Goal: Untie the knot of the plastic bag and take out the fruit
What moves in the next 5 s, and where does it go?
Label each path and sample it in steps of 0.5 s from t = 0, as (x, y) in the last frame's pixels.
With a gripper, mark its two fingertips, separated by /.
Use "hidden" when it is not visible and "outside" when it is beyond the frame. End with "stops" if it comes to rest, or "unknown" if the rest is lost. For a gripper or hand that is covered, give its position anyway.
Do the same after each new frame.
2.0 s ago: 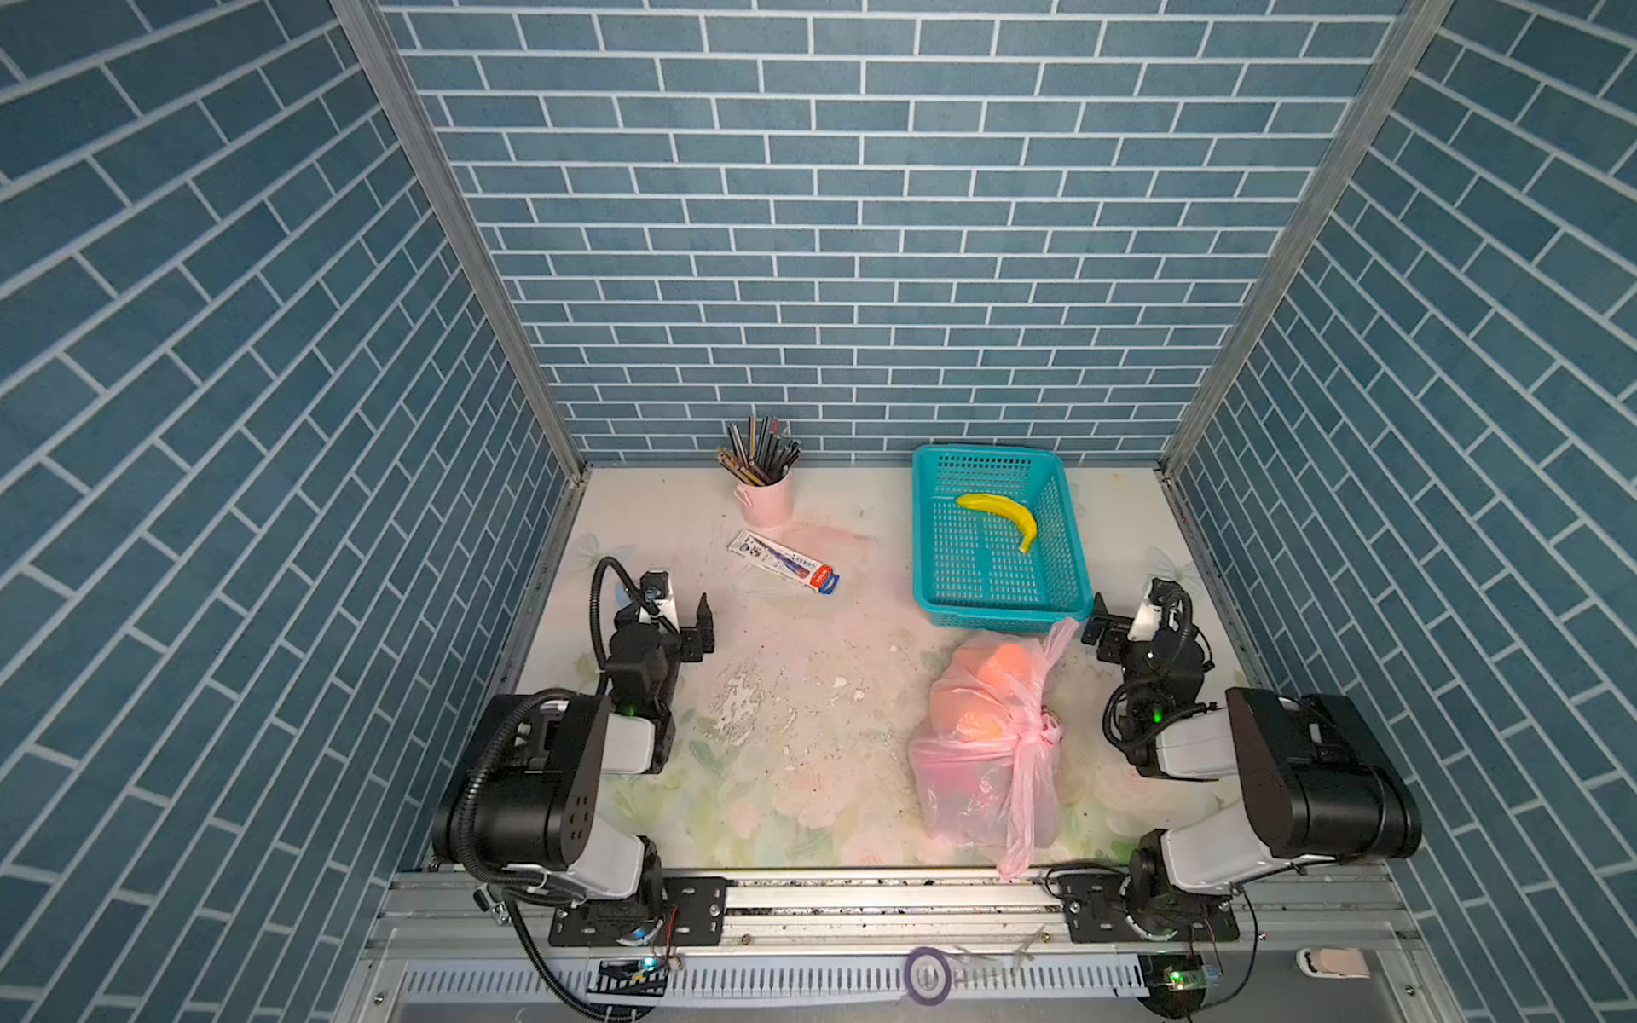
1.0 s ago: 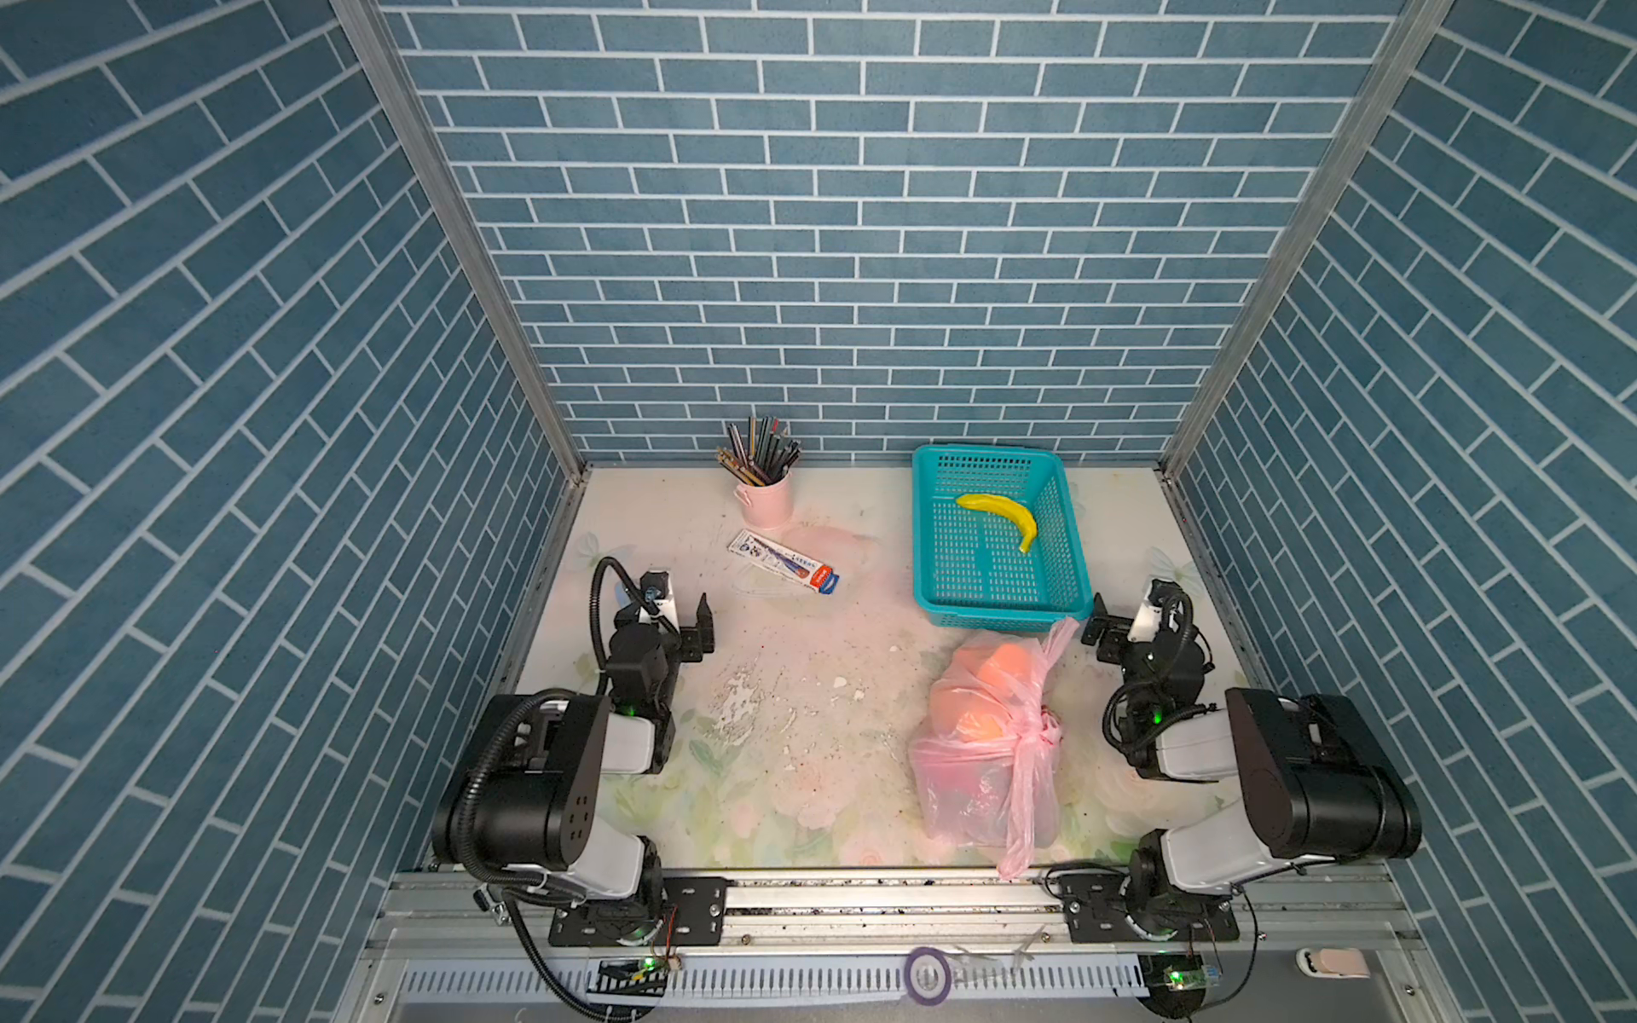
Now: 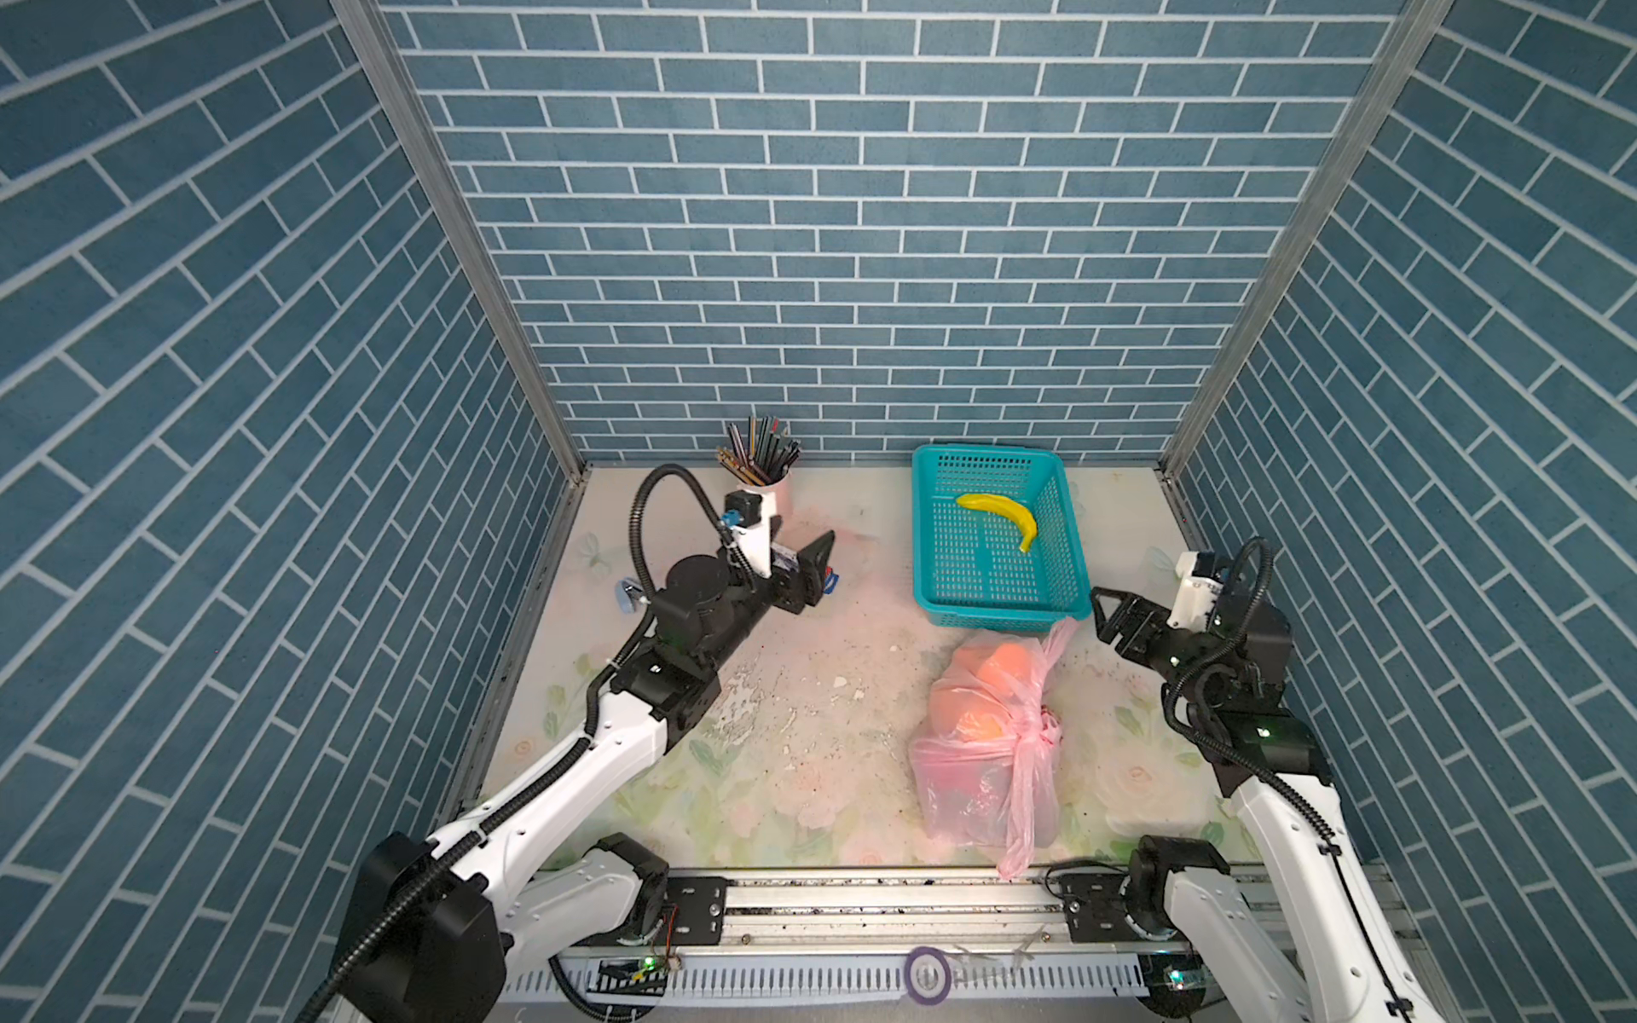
pink plastic bag: (987, 742) (987, 742) (987, 742) (985, 744) (977, 739) (952, 731) (941, 719) (944, 716) (944, 721) stops
orange: (980, 721) (980, 721) hidden hidden hidden hidden (921, 696) stops
robot's left gripper: (785, 520)/(834, 536) (977, 634)/(1004, 683) (1005, 666)/(1022, 720) (1014, 680)/(1026, 725) (1014, 695)/(1014, 697) (955, 663)/(955, 665) (917, 635)/(918, 636) (904, 615)/(917, 627) (931, 592)/(951, 615) (935, 634)/(954, 661) (939, 653)/(944, 660)
robot's right gripper: (1093, 592)/(1133, 611) (1056, 668)/(1082, 689) (1047, 724)/(1062, 740) (1027, 732)/(1030, 735) (1020, 715)/(1020, 716) (978, 682)/(979, 682) (982, 668)/(983, 668) (990, 654)/(1006, 659) (969, 652)/(989, 651) (960, 680)/(980, 678) (961, 696)/(976, 694)

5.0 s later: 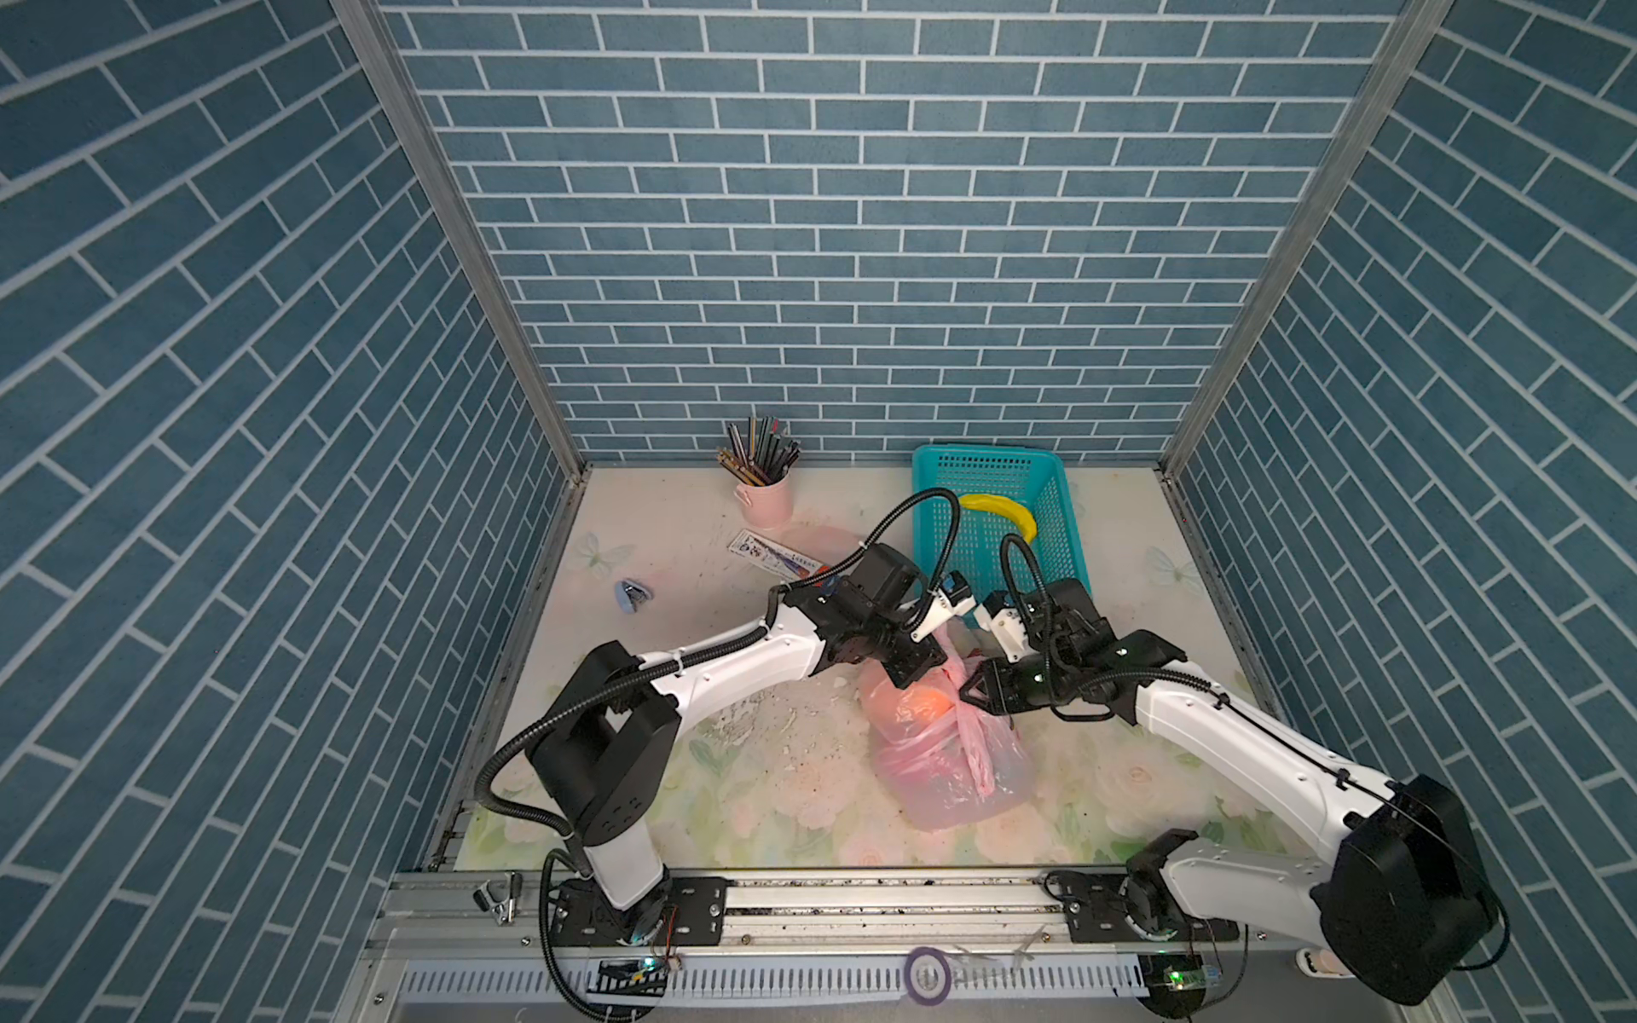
pink plastic bag: (946, 734) (943, 727) (939, 709) (939, 704) (939, 710) (941, 713) (941, 714) (936, 698) (934, 668) (912, 653) (910, 656)
orange: (929, 703) (929, 702) (932, 698) (936, 699) (936, 700) (936, 701) (936, 701) (936, 698) (929, 693) (898, 682) (890, 680)
robot's left gripper: (939, 653)/(944, 660) (923, 643)/(924, 645) (879, 613)/(881, 614) (852, 590)/(869, 602) (886, 559)/(915, 594) (901, 601)/(916, 628) (908, 608)/(914, 619) (870, 578)/(875, 583) (857, 540)/(858, 540) (866, 506)/(875, 509) (862, 514)/(892, 519)
robot's right gripper: (961, 696)/(976, 694) (976, 685)/(978, 685) (1000, 677)/(1001, 677) (1012, 669)/(1028, 670) (971, 644)/(999, 637) (969, 654)/(980, 650) (967, 660)/(974, 658) (992, 649)/(993, 648) (1002, 634)/(1002, 633) (931, 688)/(938, 678) (971, 587)/(991, 576)

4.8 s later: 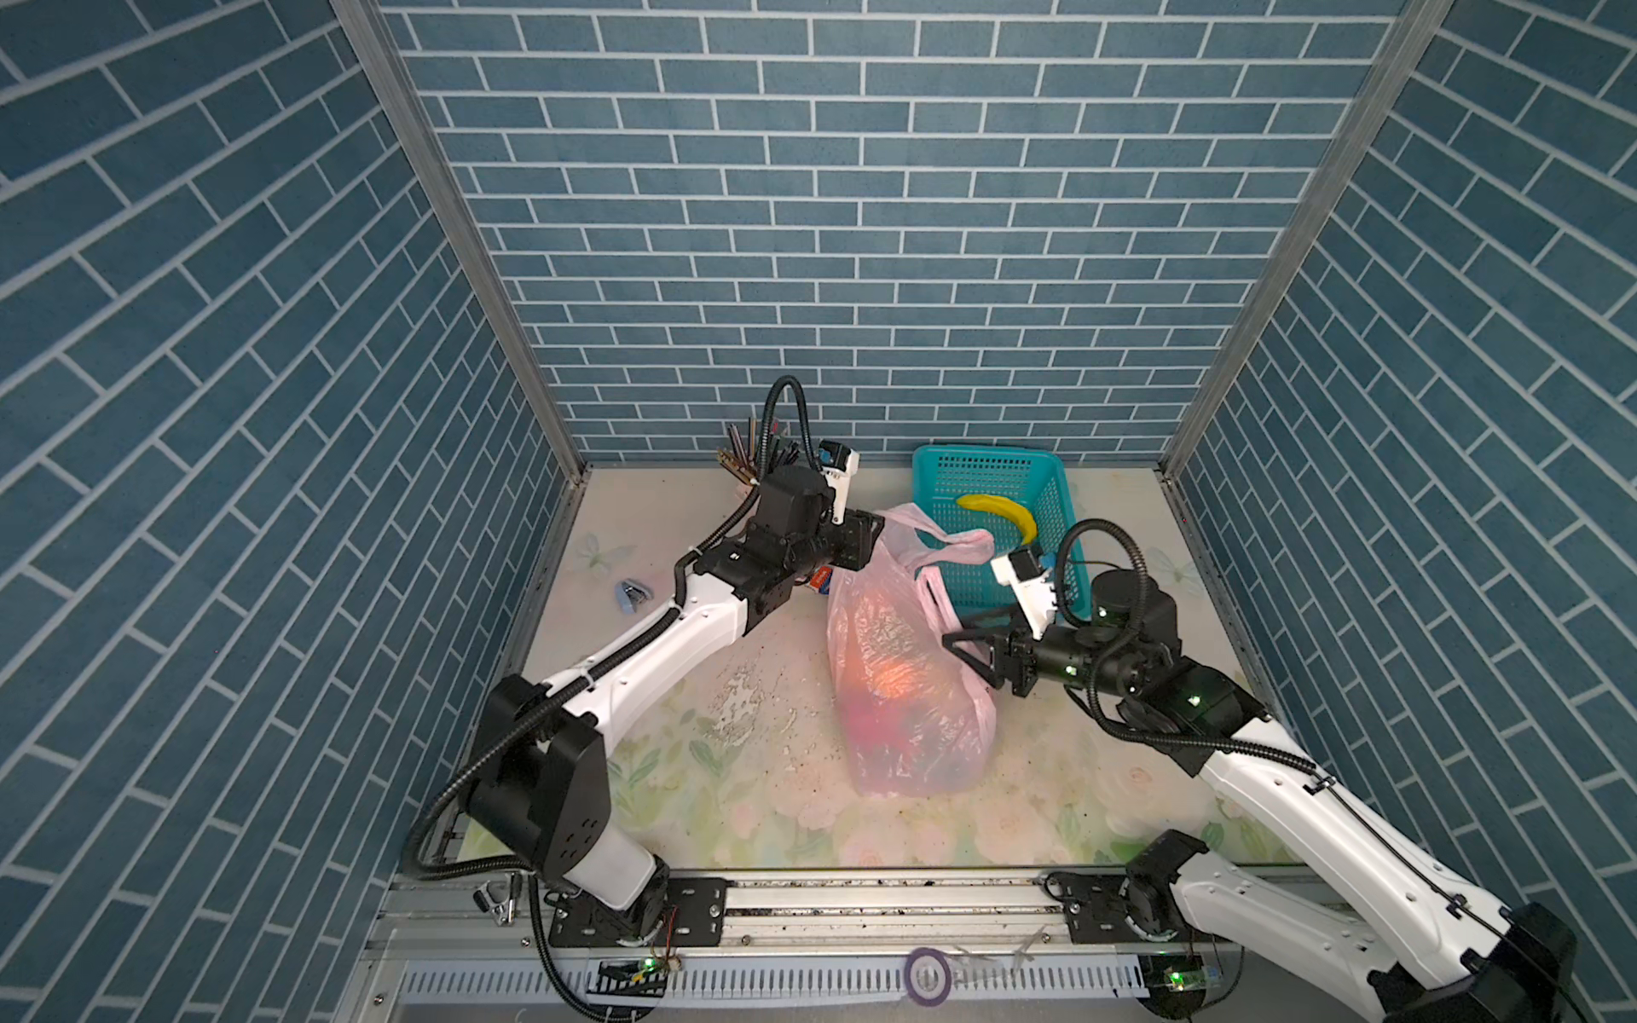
robot's left gripper: (855, 514)/(883, 521) (860, 543)/(891, 543) (867, 585)/(909, 582) (898, 607)/(902, 607) (893, 603)/(895, 603) (851, 610)/(852, 610) (775, 628)/(777, 628) (758, 619)/(796, 618) (873, 547)/(909, 589) (906, 590)/(925, 612) (908, 550)/(909, 551)
robot's right gripper: (945, 637)/(962, 620) (978, 584)/(999, 583) (930, 625)/(944, 625) (912, 634)/(915, 633) (919, 628)/(920, 628) (967, 594)/(967, 594) (1032, 588)/(1033, 589) (1045, 582)/(1054, 585) (1042, 562)/(1068, 566) (1035, 576)/(1066, 575) (970, 612)/(1000, 598)

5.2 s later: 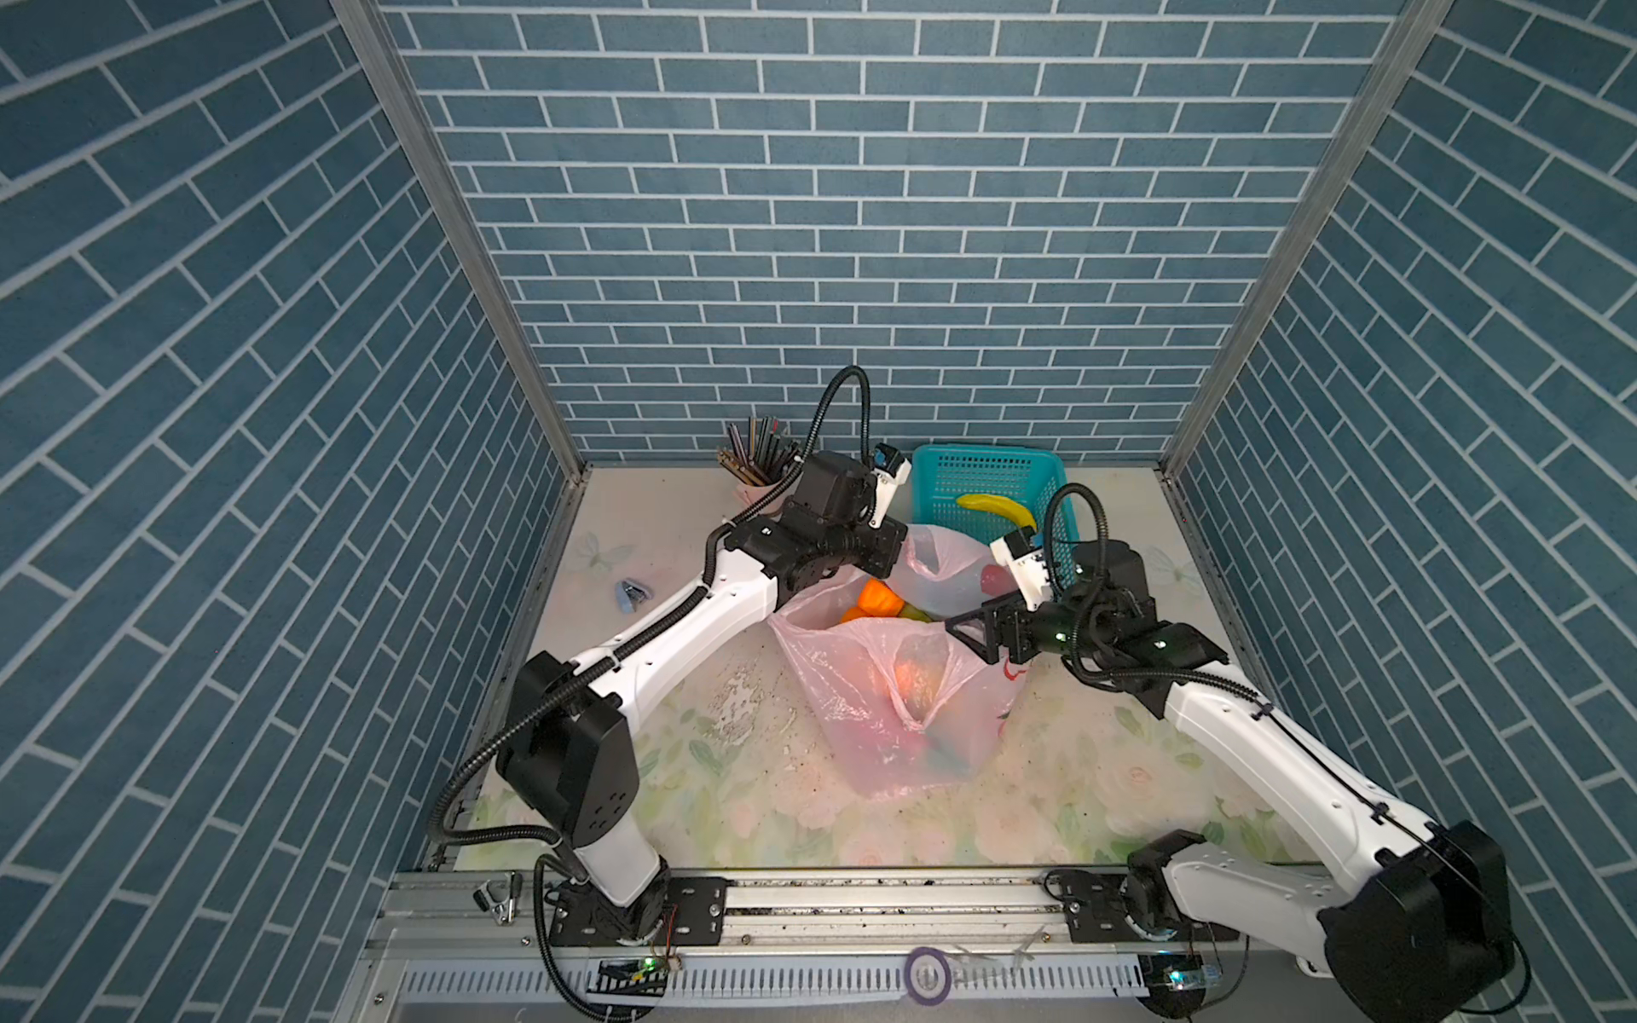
orange: (913, 680) (911, 680) (898, 673) (902, 677) (900, 677) (897, 676) (893, 675) hidden (890, 680) hidden (918, 632)
robot's left gripper: (902, 532)/(903, 533) (890, 495)/(891, 495) (875, 503)/(881, 504) (836, 503)/(879, 507) (813, 562)/(865, 562) (801, 689)/(847, 689) (792, 700)/(843, 705) (863, 631)/(918, 649) (863, 640)/(917, 663) (867, 660)/(911, 680) (885, 644)/(920, 664)
robot's right gripper: (948, 624)/(982, 608) (922, 684)/(923, 683) (912, 796)/(913, 795) (890, 728)/(908, 706) (900, 633)/(924, 625) (876, 727)/(894, 717) (877, 743)/(899, 730) (942, 664)/(974, 664) (967, 672)/(1002, 676) (964, 673)/(1001, 679) (979, 638)/(1018, 652)

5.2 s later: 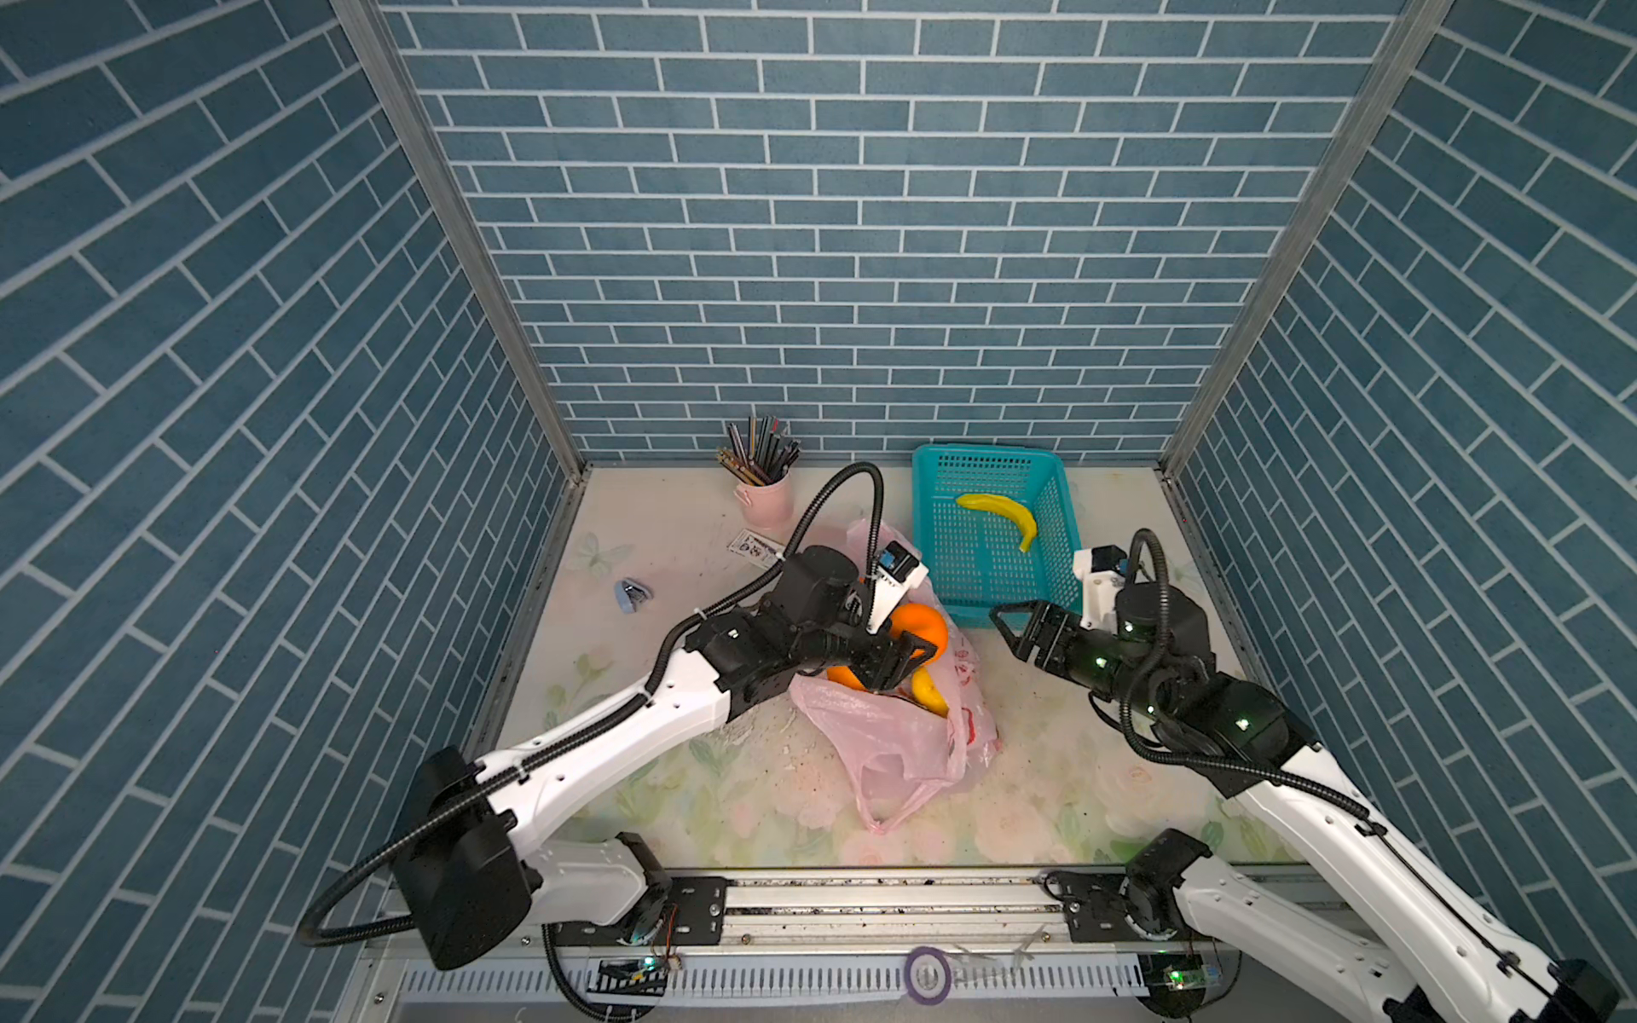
orange: (918, 632) (959, 583) (974, 551) (990, 539) (1005, 532) (1021, 524) (1007, 509) (978, 501) (949, 497) stops
robot's left gripper: (904, 620)/(933, 650) (950, 559)/(970, 609) (974, 530)/(992, 581) (987, 533)/(1004, 586) (988, 532)/(1007, 591) (953, 515)/(988, 586) (898, 548)/(944, 602) (883, 578)/(931, 626) (877, 579)/(929, 623) (877, 579)/(929, 623) (884, 596)/(928, 631)
robot's right gripper: (994, 610)/(1029, 626) (998, 573)/(1016, 581) (990, 549)/(997, 553) (987, 549)/(998, 559) (991, 549)/(991, 554) (1016, 514)/(1023, 523) (1002, 496)/(1014, 509) (967, 495)/(979, 509) (934, 486)/(947, 501) (939, 487)/(964, 514) (984, 471)/(1017, 496)

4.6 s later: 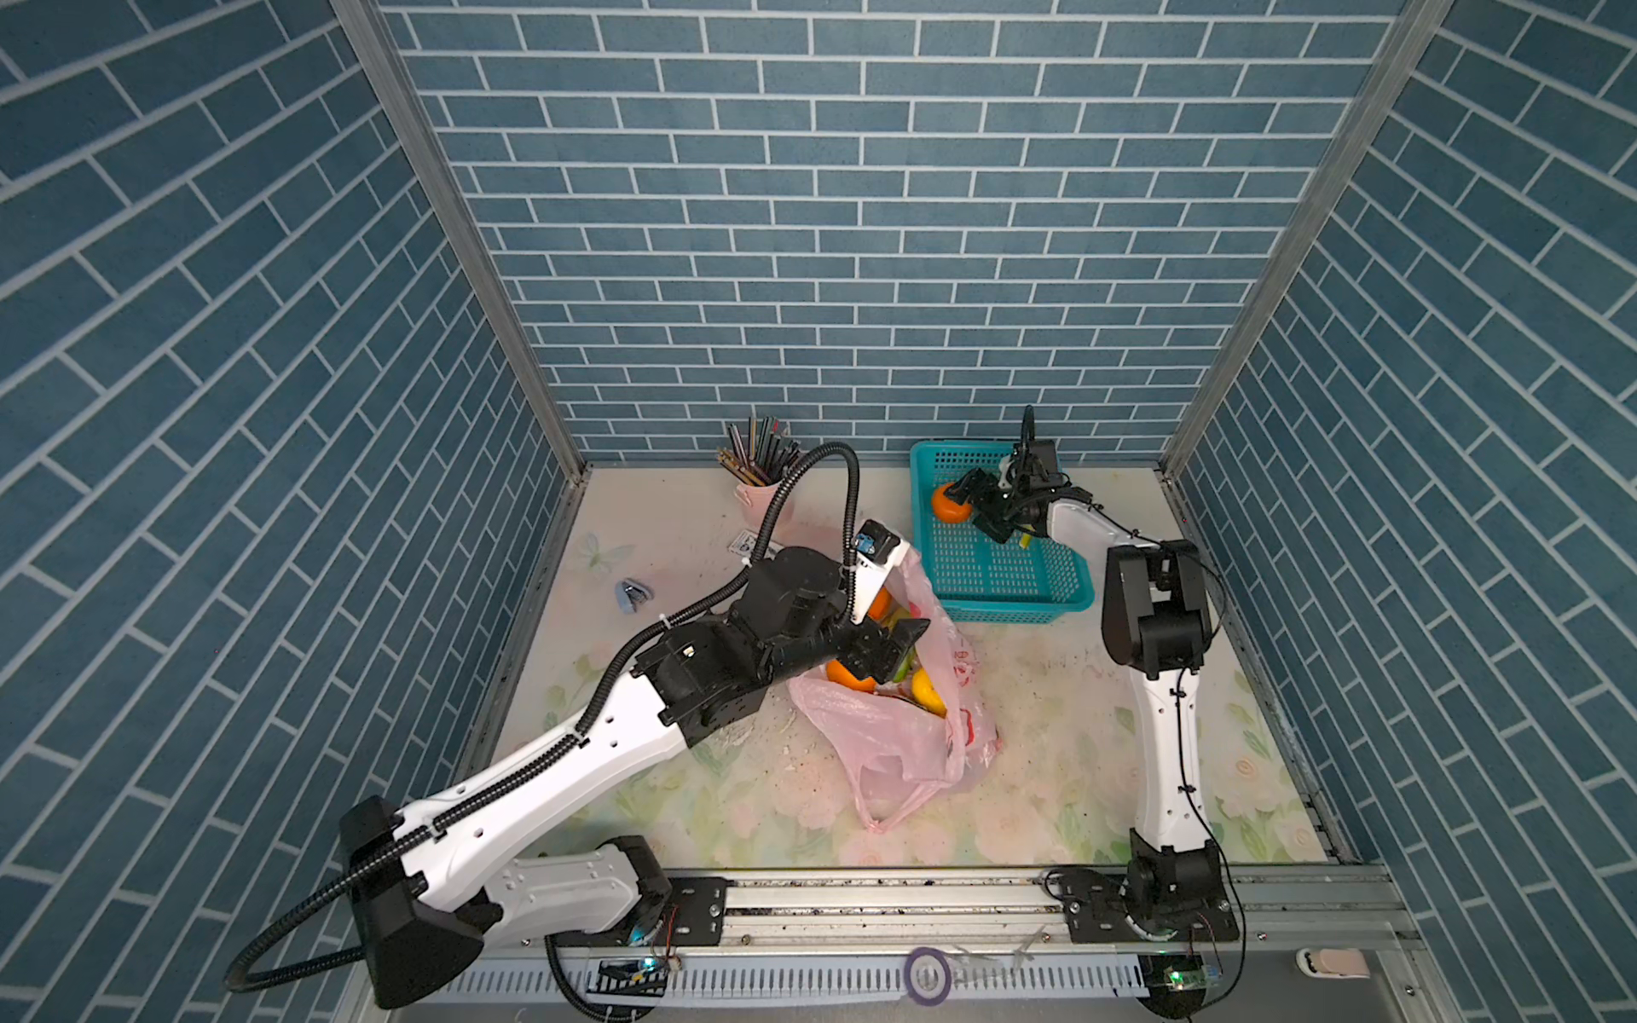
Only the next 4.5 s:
green fruit: (890, 657) hidden hidden hidden hidden (898, 629) (912, 613) (940, 587) (974, 563) (1006, 539)
robot's left gripper: (875, 580)/(927, 624) (890, 605)/(930, 635) (876, 643)/(905, 665) (870, 637)/(901, 657) (869, 631)/(909, 657) (875, 634)/(910, 655) (892, 604)/(925, 631) (943, 551)/(970, 596) (976, 545)/(998, 597) (959, 528)/(997, 595)
robot's right gripper: (946, 491)/(973, 518) (994, 467)/(1029, 489) (982, 565)/(1019, 574) (977, 592)/(1014, 603) (979, 590)/(1015, 601) (982, 587)/(1019, 600) (988, 571)/(1025, 583) (973, 565)/(1001, 570) (961, 561)/(975, 564) (980, 539)/(994, 544)

